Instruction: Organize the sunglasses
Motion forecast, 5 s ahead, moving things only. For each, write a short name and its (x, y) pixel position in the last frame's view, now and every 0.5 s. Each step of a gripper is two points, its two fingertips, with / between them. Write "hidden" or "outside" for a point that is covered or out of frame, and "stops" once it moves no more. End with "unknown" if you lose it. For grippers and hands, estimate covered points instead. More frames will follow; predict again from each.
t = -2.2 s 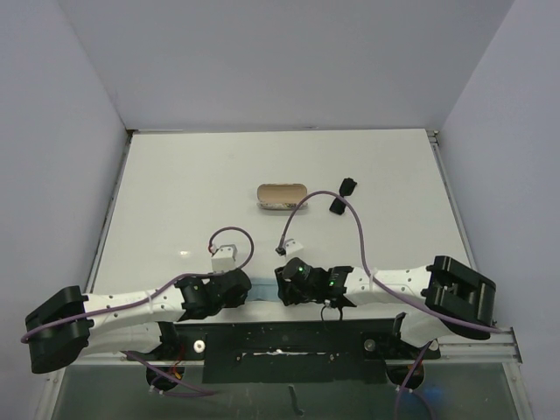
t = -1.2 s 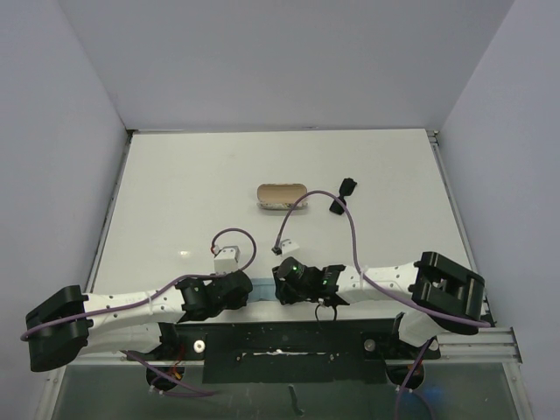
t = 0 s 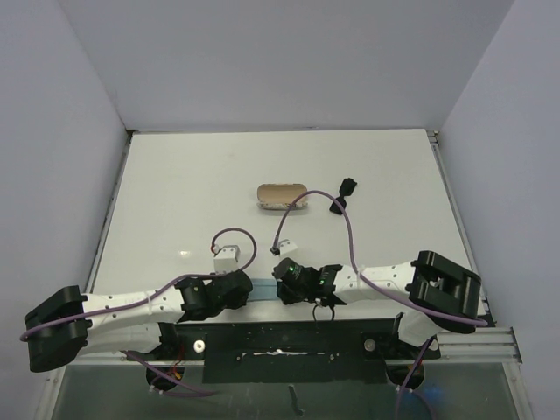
light blue cleaning cloth: (263, 290) (270, 281) (277, 260) (282, 232) (283, 210) (283, 199) (283, 193) (283, 194) (283, 197) (283, 199) (283, 202)
robot's left gripper: (240, 293)/(242, 293) (249, 280)/(251, 280) (254, 262)/(255, 262) (260, 231)/(261, 231) (259, 209)/(261, 209) (261, 198)/(262, 198) (261, 194)/(262, 194) (262, 194)/(263, 194) (262, 197)/(263, 197) (262, 197)/(263, 197) (264, 202)/(265, 202)
robot's right gripper: (279, 294)/(280, 293) (284, 286)/(286, 286) (292, 265)/(294, 265) (296, 229)/(298, 228) (298, 213)/(300, 212) (299, 197)/(300, 196) (299, 195)/(300, 195) (299, 192)/(300, 192) (298, 198)/(299, 198) (297, 198)/(299, 198) (297, 205)/(299, 205)

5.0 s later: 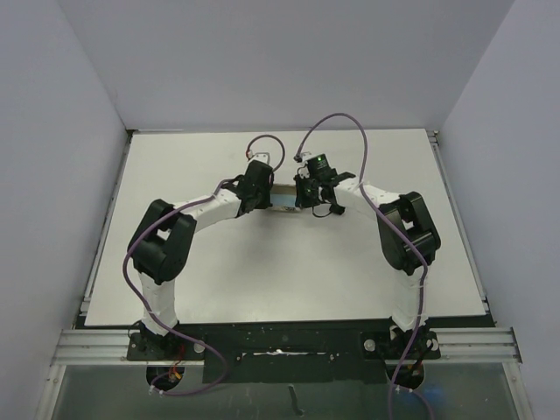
light blue cleaning cloth: (283, 201) (283, 206) (283, 207) (283, 209) (283, 210) (283, 212) stops
beige patterned glasses case: (283, 198) (283, 203) (283, 205) (283, 207) (283, 207) stops
robot's left gripper: (263, 201)/(265, 201) (262, 210)/(263, 210) (262, 211)/(263, 211) (261, 213)/(262, 213) (260, 214)/(262, 214) (261, 214)/(262, 215) (261, 215)/(262, 216) stops
robot's right gripper: (297, 205)/(299, 204) (297, 212)/(299, 212) (297, 212)/(298, 212) (297, 215)/(299, 215) (297, 216)/(299, 215) (298, 217)/(299, 217) stops

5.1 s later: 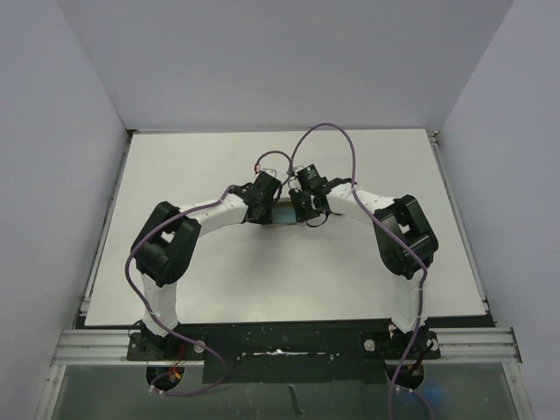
robot's left gripper: (260, 219)/(262, 219) (259, 219)/(263, 220) (258, 218)/(263, 219) (253, 218)/(259, 218) (250, 216)/(256, 217) (243, 207)/(248, 207) (243, 190)/(249, 190) (258, 188)/(263, 188) (268, 197)/(273, 197) (267, 203)/(272, 203) (266, 204)/(272, 205)

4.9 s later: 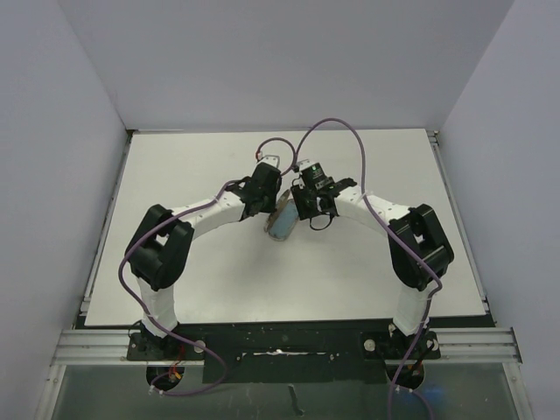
black sunglasses: (343, 196) (343, 196) (343, 196) (343, 196) (343, 196) (342, 196) (342, 196) (341, 194) (339, 193) (320, 198) (302, 204)
robot's right gripper: (301, 215)/(311, 212) (303, 217)/(313, 214) (327, 204)/(338, 204) (341, 197)/(354, 202) (337, 193)/(348, 199) (335, 196)/(345, 201) (336, 196)/(344, 200) (338, 196)/(340, 197) (338, 195)/(339, 196) (322, 200)/(324, 200) (298, 209)/(300, 209)

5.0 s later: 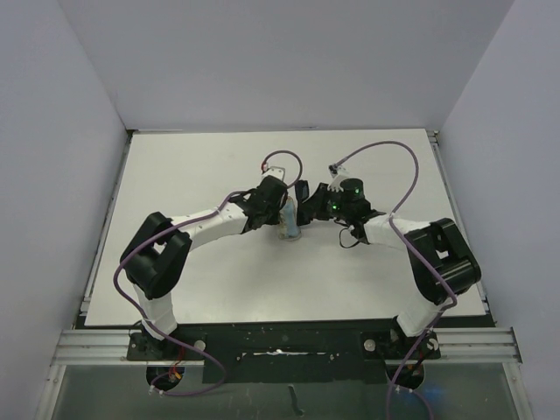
black sunglasses: (303, 203) (292, 211) (287, 218) stops
robot's right gripper: (299, 207)/(301, 208) (288, 216)/(290, 216) (281, 223)/(283, 223) (282, 224)/(284, 224) (287, 221)/(289, 221) (288, 222)/(289, 222) (286, 222)/(287, 222) (283, 224)/(288, 224) (287, 221)/(292, 221) (300, 217)/(304, 217) (307, 219)/(308, 219)

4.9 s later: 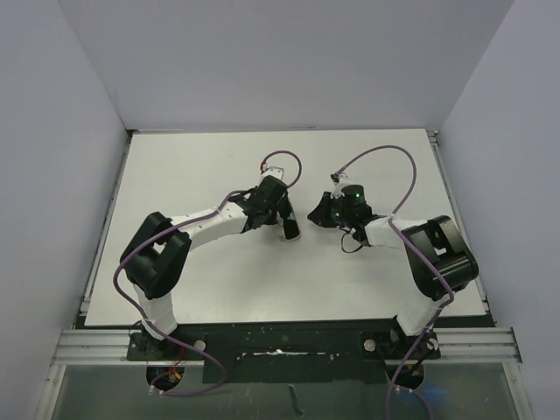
robot's left gripper: (264, 214)/(269, 215) (267, 213)/(273, 214) (271, 211)/(276, 213) (271, 211)/(276, 213) (273, 212)/(278, 214) (278, 211)/(283, 212) (280, 211)/(285, 212) (278, 217)/(283, 218) (276, 221)/(281, 222) (265, 198)/(270, 198) (260, 208)/(265, 208)
robot's right gripper: (309, 217)/(310, 217) (301, 216)/(302, 216) (298, 217)/(299, 217) (297, 217)/(299, 217) (297, 216)/(298, 216) (297, 215)/(298, 215) (297, 215)/(298, 215) (296, 216)/(297, 216) (294, 217)/(295, 217) (294, 222)/(295, 222) (290, 230)/(298, 229)

